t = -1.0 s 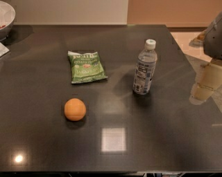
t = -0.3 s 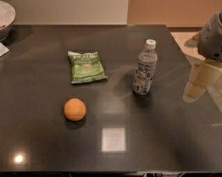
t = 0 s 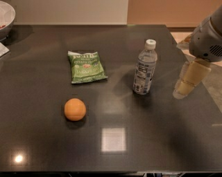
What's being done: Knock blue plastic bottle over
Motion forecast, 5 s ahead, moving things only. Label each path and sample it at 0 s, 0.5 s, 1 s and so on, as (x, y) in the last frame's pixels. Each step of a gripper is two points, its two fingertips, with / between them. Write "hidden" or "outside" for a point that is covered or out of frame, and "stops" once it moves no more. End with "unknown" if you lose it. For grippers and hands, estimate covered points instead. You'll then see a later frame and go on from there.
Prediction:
clear plastic bottle with white cap: (145, 69) (145, 69) (145, 69) (145, 69) (145, 69) (146, 67) (151, 64) (153, 65) (153, 69) (151, 73) (146, 79)
robot gripper: (178, 96)/(178, 46) (165, 90)/(169, 47) (154, 86)/(162, 49) (145, 82)/(153, 50) (140, 77)/(147, 54) (140, 71)/(145, 56) (145, 68)/(149, 54) (148, 69)/(151, 55) (148, 74)/(151, 58) (147, 78)/(147, 60) (145, 86)/(140, 58)

